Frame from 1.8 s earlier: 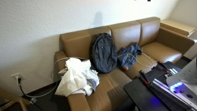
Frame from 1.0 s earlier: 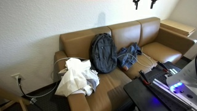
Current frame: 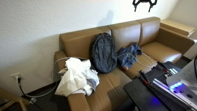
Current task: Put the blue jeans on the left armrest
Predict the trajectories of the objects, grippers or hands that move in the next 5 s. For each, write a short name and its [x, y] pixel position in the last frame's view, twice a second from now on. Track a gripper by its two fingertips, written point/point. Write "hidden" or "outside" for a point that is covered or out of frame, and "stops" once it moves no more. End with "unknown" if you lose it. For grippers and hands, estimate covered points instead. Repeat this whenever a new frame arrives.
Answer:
gripper: [148, 12]/[135, 12] [145, 15]/[135, 14] [147, 16]/[137, 16] [145, 27]/[139, 27] [143, 36]/[139, 35] [139, 42]/[139, 41] [138, 50]/[139, 50] [135, 51]/[138, 51] [133, 52]/[137, 52] [131, 55]/[135, 55] [131, 55]/[133, 55]

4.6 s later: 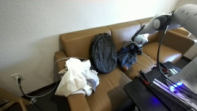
blue jeans: [128, 56] [128, 56] [130, 53] [133, 49] [133, 44] [133, 40] [133, 37] [132, 34] [126, 29] [122, 27] [111, 34]
gripper: [131, 55]/[134, 55] [131, 55]/[132, 55] [134, 44]/[135, 45] [139, 37]/[140, 37] [139, 34]/[139, 34] [139, 21]/[139, 21] [140, 15]/[141, 15] [139, 7]/[139, 7] outside outside outside

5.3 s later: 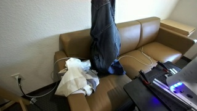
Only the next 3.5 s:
blue jeans: [105, 38] [84, 42] [77, 48] [67, 53] [71, 52] [75, 53] [79, 60] [84, 70]
gripper: outside outside outside [55, 6]/[53, 3] [68, 6]/[66, 4] [71, 12]/[69, 10] [73, 22]/[71, 21] [88, 33]/[82, 31]

